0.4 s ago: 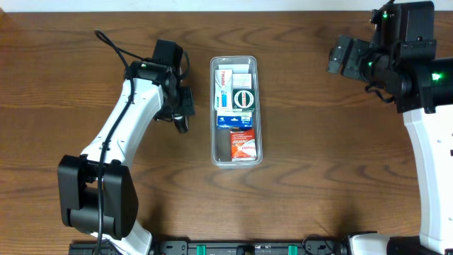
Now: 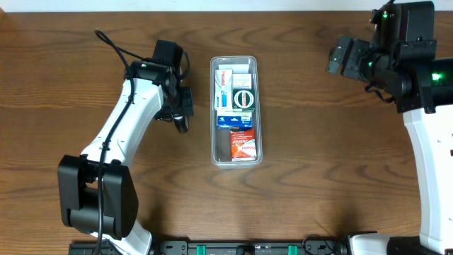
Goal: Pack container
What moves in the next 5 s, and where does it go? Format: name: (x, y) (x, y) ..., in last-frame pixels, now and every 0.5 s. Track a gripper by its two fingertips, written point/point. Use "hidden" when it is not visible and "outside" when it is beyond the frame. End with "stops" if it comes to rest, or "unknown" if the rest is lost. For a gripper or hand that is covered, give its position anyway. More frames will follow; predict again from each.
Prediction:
small dark bottle with white cap: (180, 121) hidden hidden hidden hidden (222, 135) stops
robot's left gripper: (174, 110)/(190, 108) (172, 111)/(184, 109) (169, 117)/(177, 116) (195, 107)/(205, 108) (224, 120)/(232, 121) (225, 127)/(233, 127) (218, 127)/(239, 126) (172, 113)/(210, 107) (91, 106)/(136, 95) (89, 113)/(135, 104) (82, 148)/(121, 130)

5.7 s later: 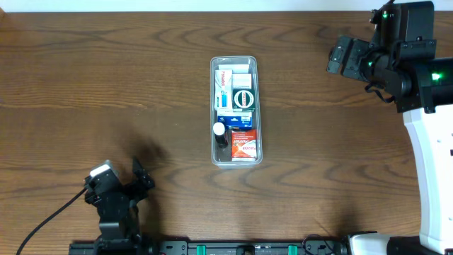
robot's right gripper: (332, 51)/(373, 62) (332, 51)/(373, 62) (332, 51)/(373, 62) (330, 59)/(373, 65) (364, 76)/(422, 68) (355, 124)/(405, 120) (337, 153)/(380, 149) (326, 155)/(365, 150) stops

